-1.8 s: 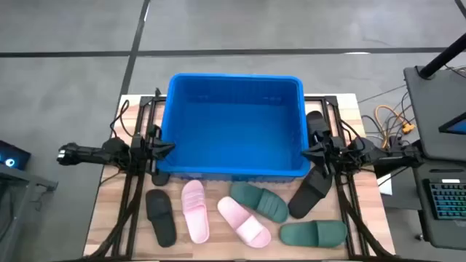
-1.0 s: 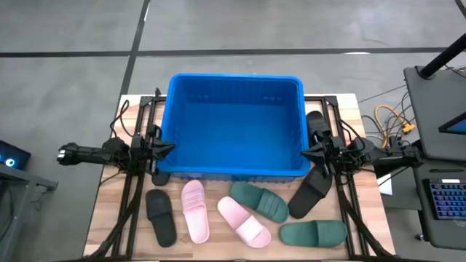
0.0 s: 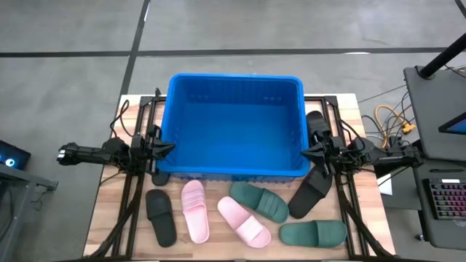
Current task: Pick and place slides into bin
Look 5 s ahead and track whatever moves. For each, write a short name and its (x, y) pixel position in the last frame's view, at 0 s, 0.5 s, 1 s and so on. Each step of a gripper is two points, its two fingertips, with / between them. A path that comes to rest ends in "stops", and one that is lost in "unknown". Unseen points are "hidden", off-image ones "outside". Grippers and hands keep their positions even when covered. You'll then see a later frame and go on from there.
robot's left gripper: (178, 149)/(178, 149) (178, 149)/(178, 149) (178, 149)/(178, 149) (178, 147)/(178, 147) (169, 139)/(169, 139) (164, 127)/(162, 134) (157, 118)/(153, 128) (164, 120)/(161, 130) stops
robot's right gripper: (300, 153)/(300, 153) (300, 153)/(300, 153) (300, 153)/(300, 153) (304, 149)/(304, 149) (318, 130)/(318, 130) (314, 123)/(312, 119) (310, 113)/(312, 106) (320, 116)/(324, 111) (326, 126)/(331, 121) (325, 136)/(328, 130) (324, 143)/(328, 134)

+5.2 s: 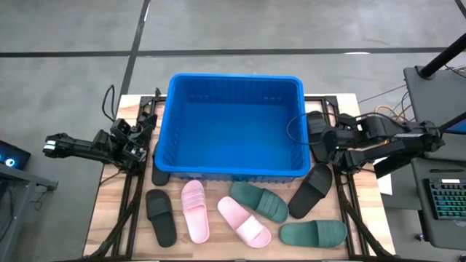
black slide sandal: (320, 137) (320, 137) (320, 137) (320, 137) (320, 137) (320, 137) (320, 137) (320, 137) (320, 137) (320, 131) (321, 125)
robot's right gripper: (325, 146)/(328, 136) (326, 148)/(329, 138) (325, 131)/(334, 128) (330, 118)/(335, 124) (327, 119)/(331, 127) (320, 120)/(325, 127) (319, 127)/(324, 134) (315, 127)/(319, 134) (319, 124)/(322, 131) (315, 125)/(316, 130) (314, 119)/(315, 119)

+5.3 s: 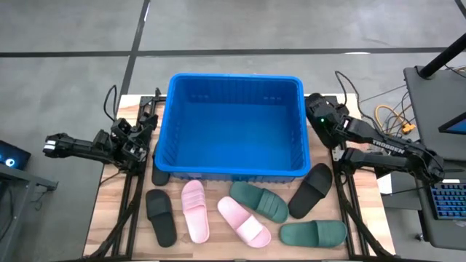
black slide sandal: (322, 121) (314, 108) (306, 96) (296, 87) (279, 91) (263, 93) (259, 91) (259, 91) (258, 92) stops
robot's left gripper: (164, 120)/(160, 129) (165, 120)/(161, 129) (177, 119)/(175, 129) (202, 120)/(202, 130) (225, 119)/(229, 130) (238, 112)/(244, 121) (239, 105)/(246, 114) (241, 101)/(247, 109) (243, 100)/(247, 107) (246, 104)/(246, 104) (238, 103)/(238, 103)
robot's right gripper: (317, 109)/(317, 109) (323, 92)/(323, 92) (314, 79)/(314, 79) (291, 89)/(291, 89) (268, 97)/(268, 96) (258, 99)/(258, 99) (254, 99)/(254, 99) (253, 100)/(253, 100) (252, 101)/(252, 100) (252, 103)/(252, 103) (253, 99)/(254, 97)

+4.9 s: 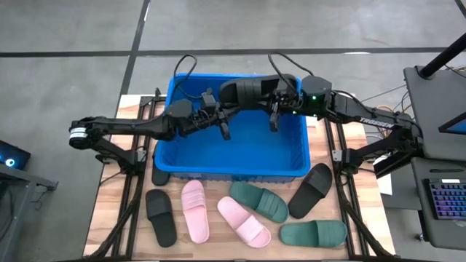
black slide sandal: (257, 92) (247, 95) (243, 105) (246, 124) (247, 129) (248, 135) (249, 136) (251, 136) (254, 128) (258, 116) (262, 114)
robot's left gripper: (241, 103)/(241, 103) (226, 102)/(226, 102) (222, 109)/(222, 109) (224, 122)/(224, 122) (228, 130)/(228, 130) (228, 130)/(228, 130) (228, 130)/(228, 130) (229, 128)/(228, 130) (223, 113)/(221, 120) (213, 102)/(212, 110) (212, 102)/(211, 110)
robot's right gripper: (252, 100)/(253, 99) (255, 99)/(256, 94) (254, 114)/(254, 100) (251, 122)/(251, 110) (251, 129)/(250, 118) (246, 130)/(244, 120) (244, 125)/(244, 124) (246, 122)/(246, 122) (254, 112)/(254, 112) (265, 98)/(265, 98) (269, 100)/(269, 100)

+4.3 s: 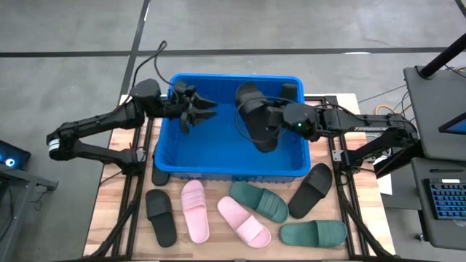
black slide sandal: (257, 117) (260, 115) (264, 113) (267, 112) (271, 114) (274, 116) (272, 116) (271, 116) (272, 118) (274, 120) (275, 122)
robot's right gripper: (261, 101)/(261, 101) (269, 100)/(269, 99) (270, 99)/(270, 99) (275, 97)/(275, 97) (277, 101)/(277, 101) (281, 103)/(281, 103) (279, 101)/(279, 101) (274, 100)/(274, 100) (274, 106)/(274, 106) (278, 112)/(278, 112) (276, 110)/(276, 110)

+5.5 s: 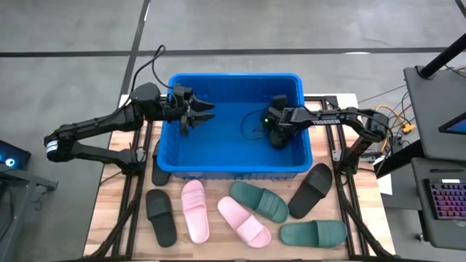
robot's right gripper: (277, 112)/(277, 112) (278, 110)/(278, 110) (278, 111)/(278, 110) (279, 113)/(279, 109) (279, 116)/(280, 109) (279, 118)/(280, 110) (279, 116)/(280, 108) (270, 101)/(274, 94) (278, 107)/(284, 100) (291, 131)/(295, 124) (299, 162)/(302, 154)

